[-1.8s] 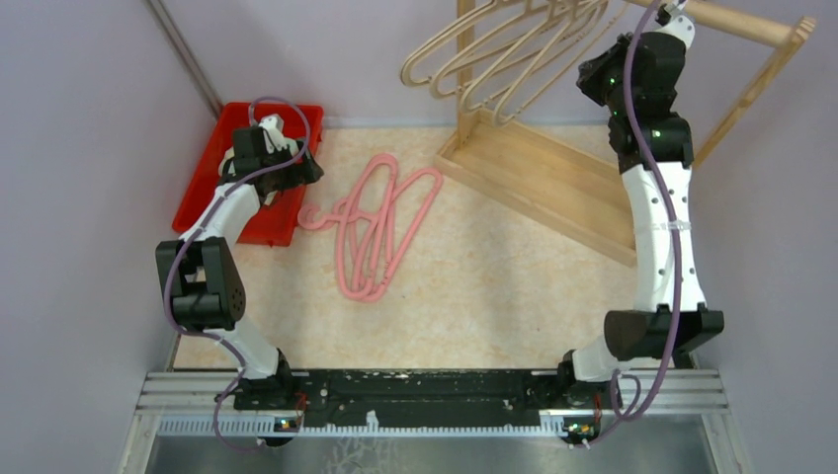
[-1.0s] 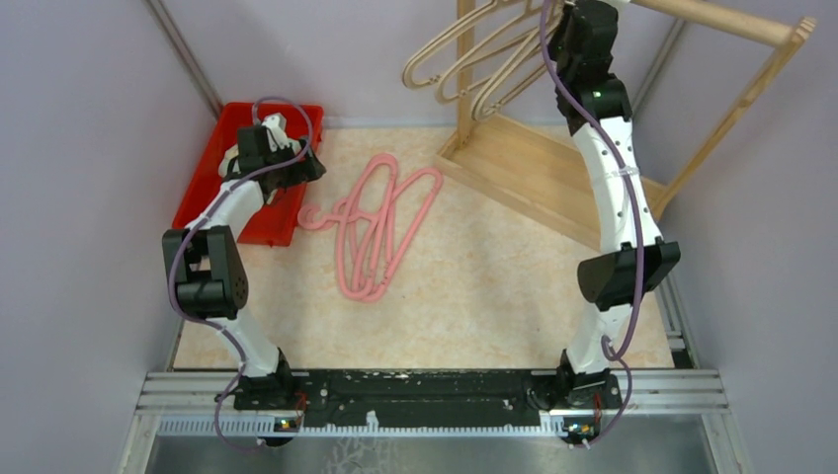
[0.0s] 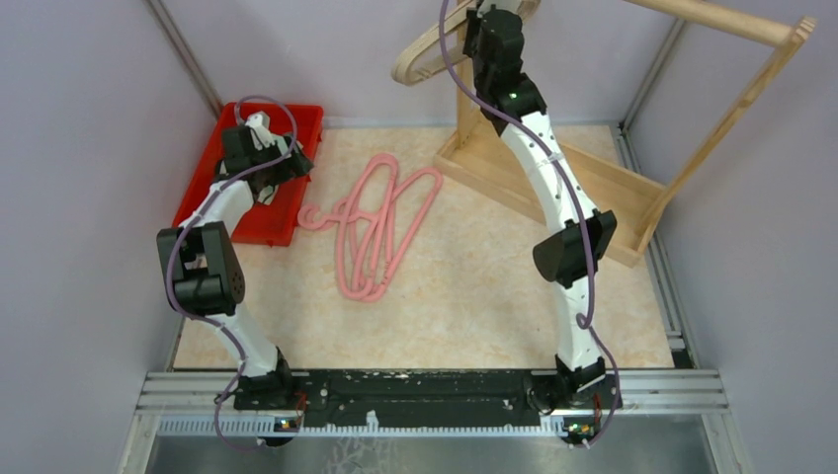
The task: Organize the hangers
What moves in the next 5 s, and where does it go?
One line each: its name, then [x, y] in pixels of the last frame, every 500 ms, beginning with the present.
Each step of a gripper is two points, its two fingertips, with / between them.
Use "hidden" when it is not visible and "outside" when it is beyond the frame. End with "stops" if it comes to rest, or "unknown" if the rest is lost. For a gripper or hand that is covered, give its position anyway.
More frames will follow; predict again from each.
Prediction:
pink plastic hanger: [367, 225] [367, 225] [367, 225] [367, 225] [367, 225] [367, 225] [375, 227] [392, 231] [424, 223] [513, 153] [543, 102]
pink plastic hanger: [386, 230] [386, 230] [386, 230] [386, 230] [386, 230] [386, 230] [394, 232] [410, 236] stops
pink plastic hanger: [360, 223] [360, 223] [360, 223] [360, 223] [360, 223] [360, 223] [368, 224] [385, 227] stops
beige wooden hanger: [463, 29] [476, 29] [478, 36] stops
beige wooden hanger: [469, 30] [485, 31] [487, 37] stops
beige wooden hanger: [475, 31] [496, 33] stops
robot's left gripper: [282, 173]/[311, 164] [282, 173]/[311, 164] [285, 176]/[313, 167] [286, 182]/[314, 172] [280, 160]/[307, 148] [277, 152]/[305, 142] [279, 160]/[306, 149] stops
robot's right gripper: [480, 19]/[480, 19] [481, 31]/[516, 33] [508, 91]/[558, 94] [392, 247]/[423, 231] [334, 259]/[361, 242] [326, 272]/[350, 257] [338, 264]/[358, 253] [381, 263]/[385, 262] [410, 257]/[414, 255] [493, 191]/[497, 191] [520, 113]/[523, 115]

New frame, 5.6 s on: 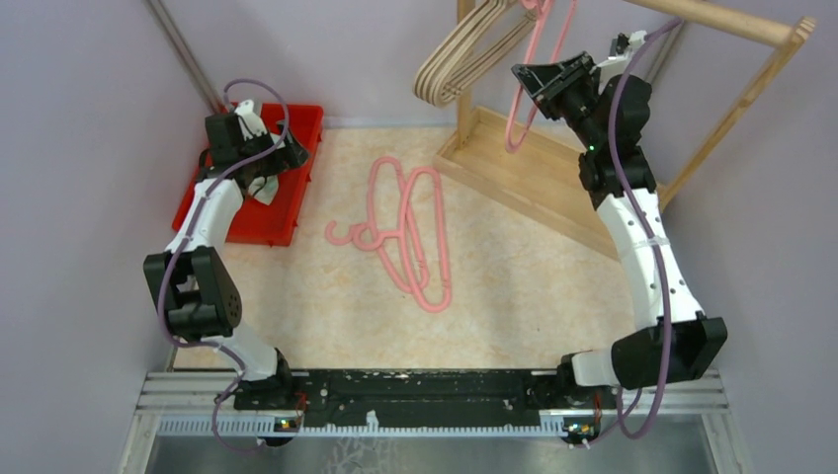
pink plastic hanger: [542, 56] [538, 46] [525, 43] [531, 46] [514, 47] stops
robot's left gripper: [279, 163]/[309, 154] [280, 164]/[309, 155] [282, 168]/[312, 160] [283, 169]/[312, 161] [290, 174]/[319, 166] [294, 177]/[322, 168] stops
robot's right gripper: [517, 68]/[519, 71] [515, 52]/[516, 55] [510, 43]/[523, 65] [519, 99]/[546, 115] [419, 247]/[452, 236] [394, 267]/[418, 255] [402, 256]/[419, 250] [399, 257]/[414, 251] [394, 264]/[412, 256] [390, 265]/[407, 257] [389, 269]/[406, 261]

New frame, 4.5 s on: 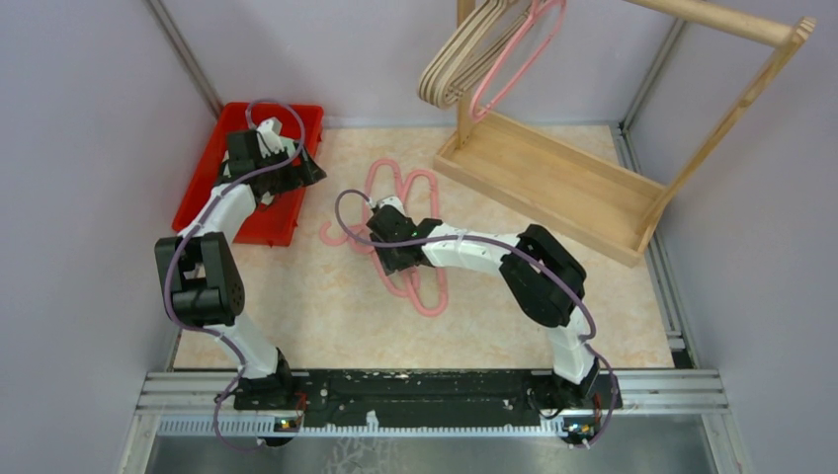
pink plastic hanger: [410, 242] [409, 242] [405, 242] [416, 240] [464, 209] [521, 215] [552, 135] [555, 100] [555, 59] [552, 47] [535, 46]
robot's left gripper: [297, 182]/[325, 174] [297, 182]/[325, 174] [297, 183]/[324, 175] [295, 185]/[322, 176] [293, 185]/[321, 176] [306, 184]/[334, 176] [311, 169]/[340, 162] [309, 168]/[339, 161] [306, 166]/[336, 160] [304, 171]/[333, 164] [300, 168]/[329, 161]
robot's right gripper: [390, 265]/[408, 257] [389, 268]/[406, 261] [398, 265]/[400, 264] [407, 258]/[407, 257] [458, 236]/[458, 235] [512, 249]/[513, 249] [527, 161]/[528, 161] [540, 105]/[540, 105] [543, 71]/[543, 72] [543, 53]/[543, 54] [539, 51]/[546, 69]

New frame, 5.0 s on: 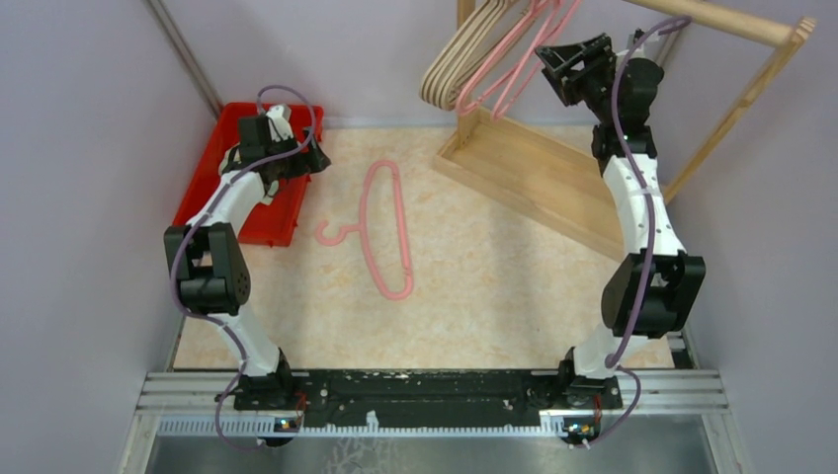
pink plastic hanger: [377, 229] [377, 229] [377, 229] [377, 229] [378, 230] [378, 230] [391, 232] [439, 229] [487, 210] [553, 166] [589, 126]
robot's right gripper: [539, 50]/[545, 67] [525, 107]/[546, 120] [414, 260]/[443, 251] [369, 258]/[392, 246] [361, 262]/[378, 251] [368, 259]/[381, 250] [383, 261]/[384, 261] [425, 249]/[425, 249] [488, 242]/[488, 242] [538, 203]/[538, 204] [555, 151]/[556, 151]

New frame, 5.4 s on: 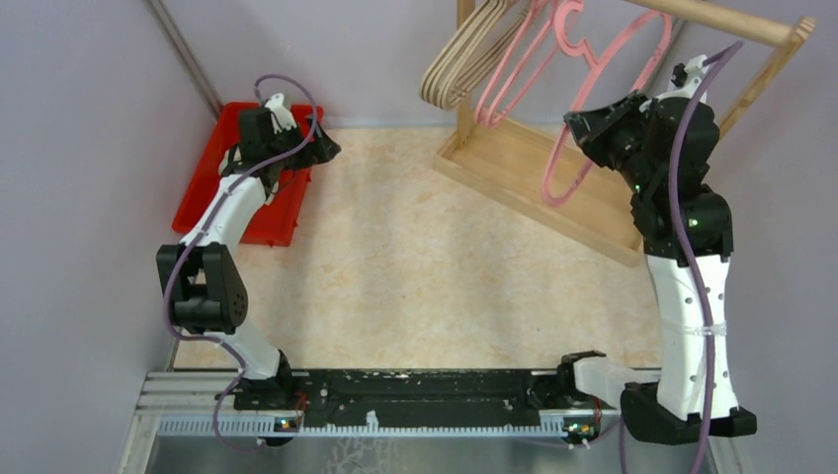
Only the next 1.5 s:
pink plastic hanger: [601, 94] [604, 68] [601, 62] [583, 62]
robot's right gripper: [574, 117]/[574, 118] [584, 82]/[584, 83] [585, 75]/[585, 76] [573, 91]/[592, 117]

